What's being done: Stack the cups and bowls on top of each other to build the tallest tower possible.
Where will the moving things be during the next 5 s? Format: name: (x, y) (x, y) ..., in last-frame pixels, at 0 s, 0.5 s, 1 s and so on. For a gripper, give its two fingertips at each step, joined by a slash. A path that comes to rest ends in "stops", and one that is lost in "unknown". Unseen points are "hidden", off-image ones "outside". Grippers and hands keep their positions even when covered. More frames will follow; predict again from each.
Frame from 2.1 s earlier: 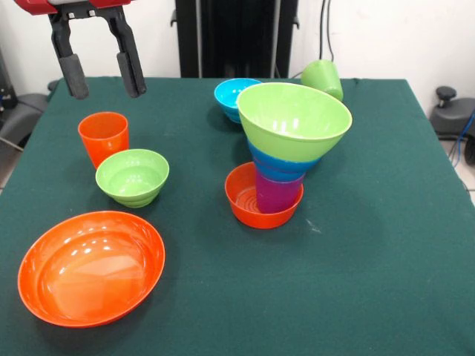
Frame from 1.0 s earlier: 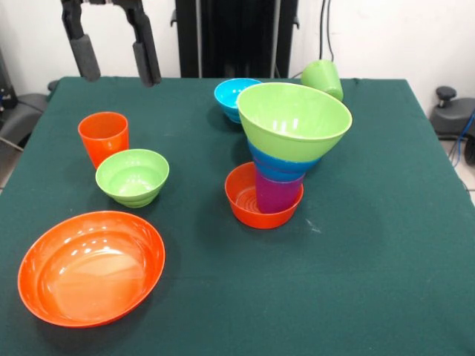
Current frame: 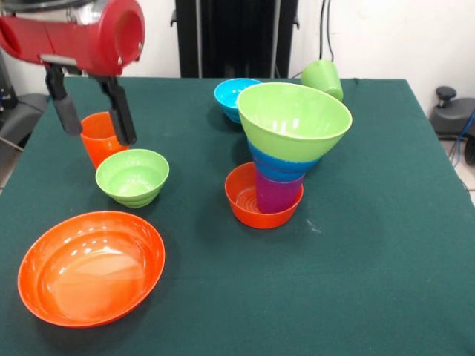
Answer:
gripper: (121, 145)/(82, 137) (125, 222)/(87, 210) (139, 281)/(104, 265) (133, 284)/(98, 266) (135, 291)/(100, 276) (153, 297)/(119, 284) (162, 298)/(128, 285) (157, 295)/(123, 282) (156, 272)/(123, 261) (164, 263)/(133, 252) (162, 273)/(130, 262)

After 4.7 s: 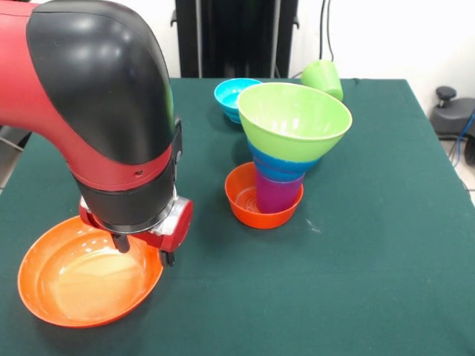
large orange bowl: (91, 269) (91, 269) (91, 269) (91, 277) (89, 289) (81, 285) (61, 274) (62, 256) (84, 187) (119, 63) (157, 8)
gripper: (164, 265)/(132, 254) (162, 278)/(129, 267) (169, 291)/(137, 281) (186, 301)/(156, 292) (170, 297)/(141, 287) (159, 295)/(136, 287) (123, 293)/(121, 292) (131, 271)/(131, 271) (165, 195)/(165, 195) (214, 63)/(214, 63) outside

